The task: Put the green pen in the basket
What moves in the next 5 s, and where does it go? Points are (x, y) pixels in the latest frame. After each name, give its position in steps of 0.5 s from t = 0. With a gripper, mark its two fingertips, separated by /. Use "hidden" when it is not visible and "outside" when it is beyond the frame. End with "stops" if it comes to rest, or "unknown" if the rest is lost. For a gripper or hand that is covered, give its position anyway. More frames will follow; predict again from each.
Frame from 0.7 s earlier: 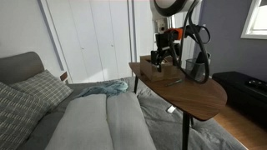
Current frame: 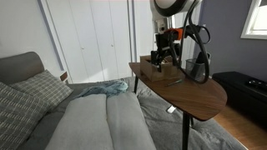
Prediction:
green pen: (174, 83) (174, 83) (174, 83) (174, 83) (174, 83) (174, 83) (174, 83) (174, 84) (175, 77) (185, 54) (213, 47)
gripper: (174, 66)/(160, 72) (179, 67)/(163, 72) (193, 83)/(174, 86) (207, 79)/(185, 78) (207, 77)/(186, 74) (192, 77)/(178, 74) (181, 81)/(173, 78) (176, 85)/(171, 83) (173, 79)/(171, 79) (181, 54)/(180, 53) (213, 48)/(210, 48)

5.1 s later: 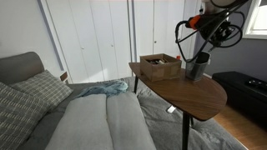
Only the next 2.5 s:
green pen: (215, 46) (224, 33) (222, 36) hidden hidden hidden
gripper: (218, 46)/(215, 45) (218, 40)/(216, 40) (218, 43)/(216, 43) (203, 47)/(201, 47) (199, 50)/(197, 50) (202, 53)/(195, 53)

